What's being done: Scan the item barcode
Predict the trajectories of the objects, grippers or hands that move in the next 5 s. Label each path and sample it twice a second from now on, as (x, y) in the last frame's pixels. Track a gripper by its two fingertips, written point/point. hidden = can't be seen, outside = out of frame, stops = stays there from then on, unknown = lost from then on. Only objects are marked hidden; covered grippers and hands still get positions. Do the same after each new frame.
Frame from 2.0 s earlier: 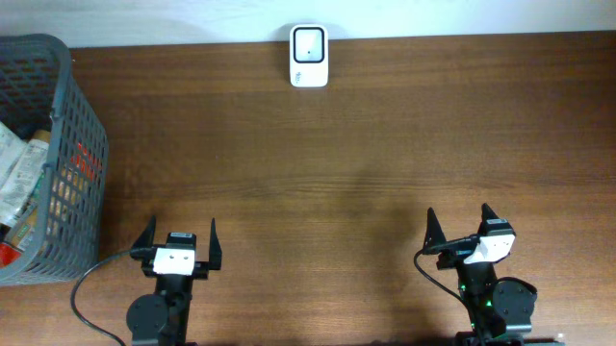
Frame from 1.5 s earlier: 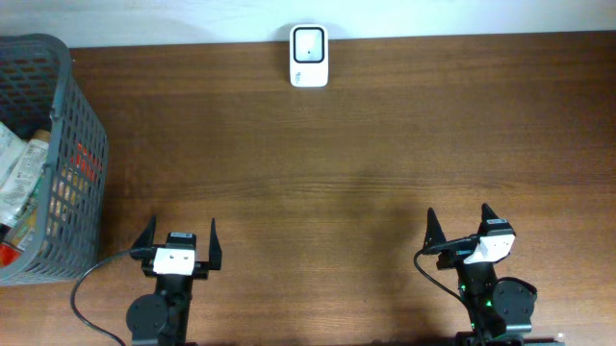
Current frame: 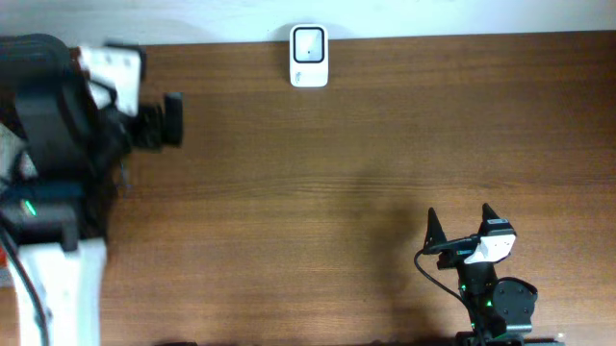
orange-ended spaghetti packet: (48, 204) (48, 204) (48, 204) (48, 204) (48, 204) (50, 200) (38, 196) (57, 147) (195, 66) (316, 165) (345, 187)
robot's left gripper: (109, 82)/(175, 91) outside/(36, 55) outside/(2, 160) (27, 213)/(74, 201) (42, 217)/(76, 209) (54, 218)/(75, 213) (57, 208)/(61, 206) outside (225, 59)/(230, 62) (314, 166)/(316, 171) (343, 188)/(344, 192)

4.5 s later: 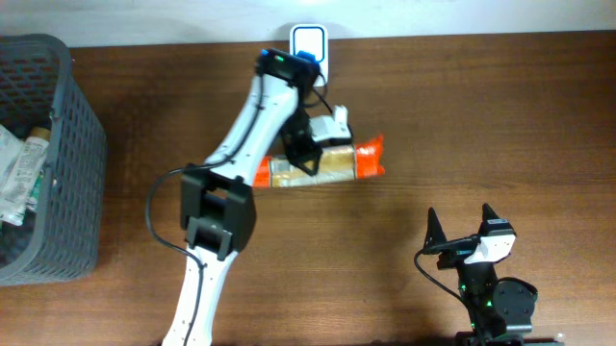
orange-ended spaghetti packet: (316, 165) (345, 187) (359, 208) stops
robot's left gripper: (314, 166)/(316, 171) (343, 188)/(344, 192) (348, 167)/(357, 202) (130, 9)/(191, 19) outside/(8, 99) (9, 164)/(61, 155) (1, 173)/(52, 170) (10, 183)/(52, 180) (7, 183)/(46, 179) (12, 186)/(36, 183) (20, 183)/(27, 183)

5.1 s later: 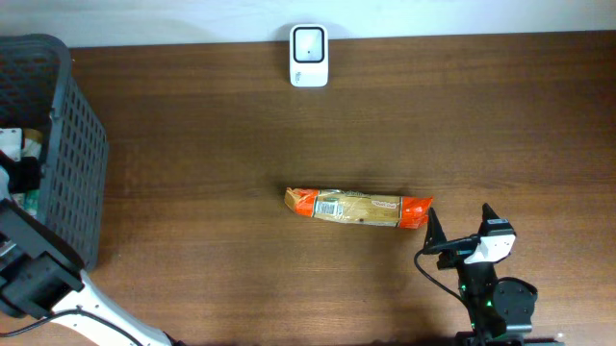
white tube with gold cap: (21, 177) (21, 177) (73, 143) (158, 84) (235, 135) (268, 183) (274, 190) stops
robot's left gripper: (21, 183)/(25, 183) (22, 185)/(26, 185) (6, 148)/(9, 148) (124, 59)/(126, 60) (237, 154)/(238, 154) (259, 173)/(278, 179) (254, 165)/(286, 175) (250, 141)/(287, 153) (86, 52)/(147, 55) outside/(38, 110) outside/(23, 144)
robot's right gripper: (432, 209)/(481, 205) (432, 209)/(481, 205) (432, 209)/(481, 205) (432, 209)/(481, 205) (432, 209)/(481, 205) (427, 213)/(474, 210) (424, 217)/(470, 214) (429, 211)/(477, 208) stops

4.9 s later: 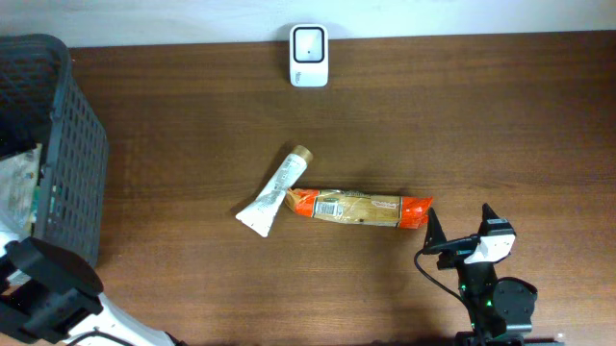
white printed pouch: (12, 186) (12, 186) (12, 186) (12, 186) (12, 186) (12, 186) (12, 186) (13, 185) (14, 183) (15, 181) (49, 128)
robot's left gripper: outside/(27, 141) outside/(14, 166) outside/(16, 176) outside/(14, 178) outside/(19, 185) outside/(17, 187) outside/(18, 186) outside/(25, 185) outside/(32, 191) (7, 184)/(7, 184) outside

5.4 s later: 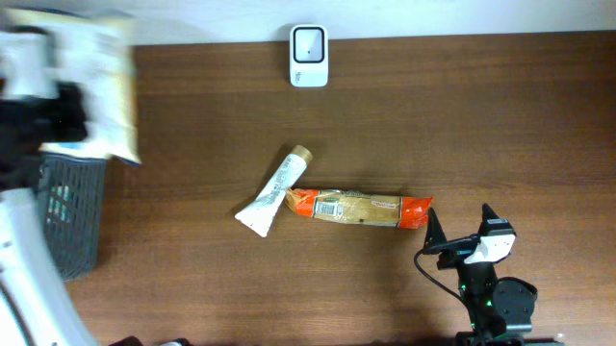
white printed pouch: (75, 86) (201, 175) (213, 191) stops
robot's left gripper: (84, 94)/(84, 94) (207, 178)/(207, 178) (187, 187)/(225, 188) (132, 85)/(191, 88) (29, 57)/(99, 49) outside/(56, 53) outside/(26, 69) outside/(10, 82) outside/(18, 116) (22, 190)/(67, 172) (55, 203)/(76, 196)

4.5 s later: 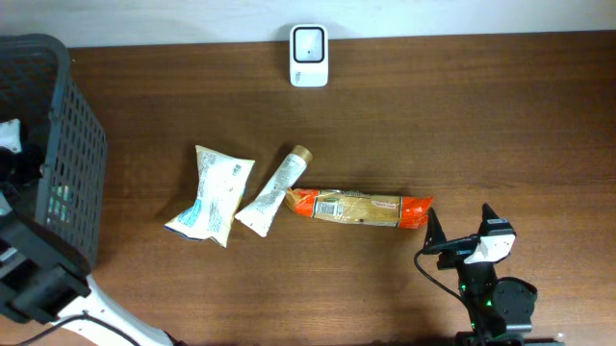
small teal tissue pack: (56, 203) (58, 209) (47, 127) (131, 110) (241, 164) (254, 179) stops
robot's left gripper: (22, 190)/(67, 172) (55, 203)/(76, 196) (12, 164)/(21, 159) (149, 94)/(158, 93) (245, 170)/(264, 173) (121, 84)/(183, 89) outside/(49, 101) (15, 134)/(71, 114) stops

